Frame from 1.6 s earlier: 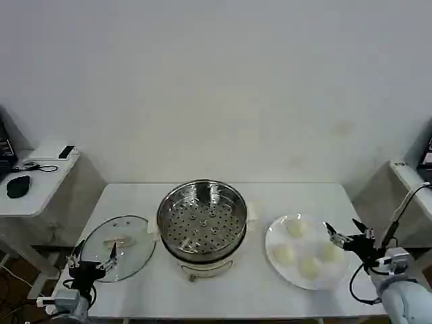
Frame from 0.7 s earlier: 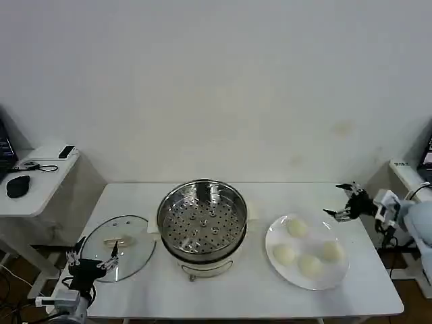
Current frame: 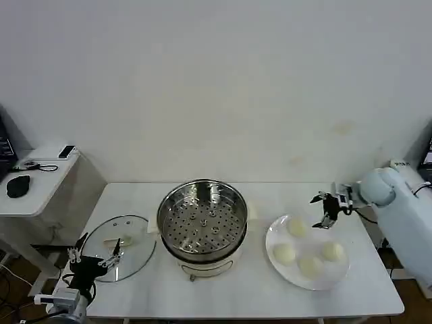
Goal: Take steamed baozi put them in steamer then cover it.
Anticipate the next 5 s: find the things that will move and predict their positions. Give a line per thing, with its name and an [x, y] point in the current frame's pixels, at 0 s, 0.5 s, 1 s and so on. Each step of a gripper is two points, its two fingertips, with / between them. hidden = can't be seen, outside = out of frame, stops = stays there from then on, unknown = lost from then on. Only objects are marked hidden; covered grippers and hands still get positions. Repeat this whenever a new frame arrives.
white steamed baozi: [296, 227] [296, 227] [295, 227] [296, 227] [298, 226] [287, 205] [275, 184] [252, 169] [220, 172] [207, 187] [203, 197]
robot's left gripper: [92, 230]/[120, 235] [93, 233]/[120, 238] [94, 233]/[121, 238] [94, 234]/[121, 239] [95, 235]/[122, 240] [93, 236]/[120, 241] [97, 238]/[123, 242] [92, 238]/[119, 243] [89, 242]/[117, 246] [89, 245]/[117, 250] [90, 247]/[117, 251]
robot's right gripper: [308, 228]/[307, 207] [300, 235]/[297, 216] [295, 239]/[292, 220] [293, 237]/[291, 221] [296, 237]/[294, 222] [295, 220]/[293, 205] [279, 194]/[276, 178] [242, 177]/[236, 161] [220, 186]/[206, 174] [213, 200]/[195, 195] [212, 206]/[194, 203]

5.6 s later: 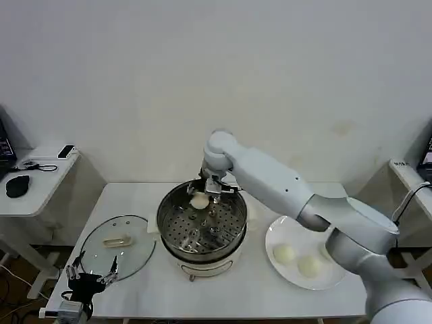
robot's left gripper: [90, 248]/[117, 253] [90, 249]/[117, 254] [89, 250]/[117, 254] [92, 247]/[119, 252] [95, 242]/[122, 248] [99, 240]/[126, 246] [102, 242]/[129, 249] [101, 243]/[128, 250] stops
robot's right gripper: [207, 207]/[190, 205] [206, 206]/[185, 203] [207, 205]/[185, 201] [210, 189]/[189, 179] [239, 185]/[226, 164] [277, 204]/[271, 181] [290, 240]/[285, 219] [290, 261]/[285, 240] [288, 266]/[282, 245] [284, 267]/[279, 247] [284, 267]/[279, 249]

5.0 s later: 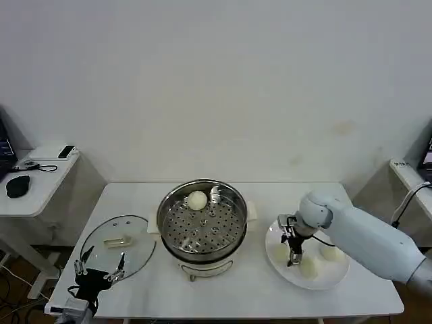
white steamed baozi: [283, 254] [285, 250] [293, 229] [269, 195] [229, 185] [202, 195] [187, 210] [174, 222] stops
robot's left gripper: [99, 244]/[125, 250] [99, 245]/[126, 251] [100, 243]/[127, 250] [99, 240]/[126, 246] stops
robot's right gripper: [284, 267]/[279, 249] [286, 262]/[282, 244] [293, 239]/[289, 221] [268, 202]/[265, 184] [224, 195]/[220, 178] [192, 211]/[188, 194] [178, 228]/[174, 212] [174, 236]/[170, 217] [182, 229]/[177, 209] [229, 208]/[223, 186] [286, 230]/[279, 207]

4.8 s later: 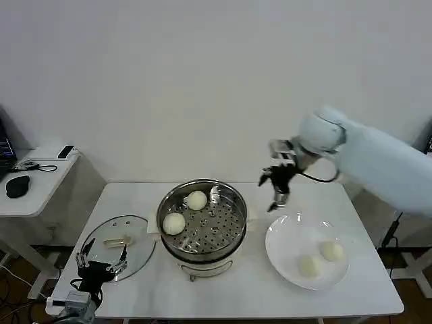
white steamed baozi: [309, 267] [309, 267] [309, 267] [309, 267] [309, 267] [309, 267] [312, 265] [304, 232] [258, 182] [219, 188] [202, 204]
robot's left gripper: [99, 236]/[126, 241] [99, 238]/[127, 244] [97, 240]/[125, 246] [97, 241]/[125, 247] [97, 242]/[124, 247] [98, 243]/[125, 248] [100, 243]/[127, 249] [97, 240]/[124, 245] [92, 243]/[120, 247] [82, 241]/[112, 244] [75, 243]/[106, 245]
robot's right gripper: [267, 215]/[261, 193] [302, 254]/[294, 232] [311, 272]/[303, 250] [312, 275]/[304, 254] [311, 279]/[304, 258] [311, 281]/[305, 261] [314, 278]/[308, 259] [304, 243]/[299, 224] [256, 194]/[249, 175] [213, 197]/[198, 179] [212, 217]/[192, 206]

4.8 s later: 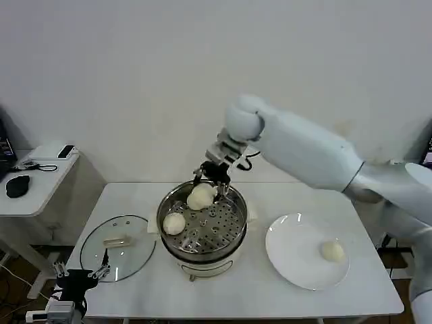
white steamed baozi: [203, 194] [200, 217] [194, 232] [197, 238] stops
robot's left gripper: [78, 242]/[108, 245] [75, 245]/[105, 247] [78, 247]/[107, 249] [80, 248]/[109, 250] [81, 248]/[110, 250] [84, 245]/[113, 247] [92, 237]/[120, 241] [98, 237]/[126, 240] [99, 240]/[126, 244] stops
robot's right gripper: [211, 209]/[193, 195] [209, 227]/[188, 220] [204, 240]/[182, 236] [208, 245]/[186, 241] [208, 247]/[183, 243] [210, 228]/[186, 221] [253, 204]/[237, 184] [306, 225]/[298, 203] [327, 249]/[321, 228] [332, 259]/[326, 238] [332, 262]/[325, 242]

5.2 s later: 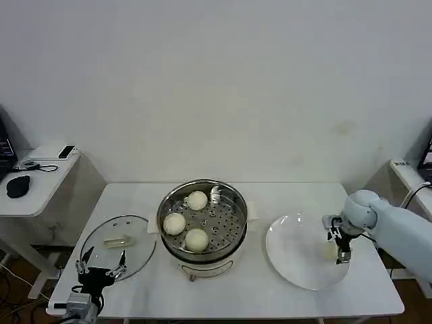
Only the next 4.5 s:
white steamed baozi: [331, 251] [332, 250] [333, 249] [325, 230] [269, 185] [218, 180] [220, 195] [221, 209] [223, 215] [225, 216]
robot's right gripper: [333, 265]/[326, 244] [331, 263]/[325, 246] [333, 260]/[328, 244] [323, 242]/[319, 225] [267, 197]/[263, 179] [217, 194]/[213, 177] [209, 218]/[205, 202] [219, 226]/[214, 210] [225, 228]/[220, 209] [223, 205]/[220, 184]

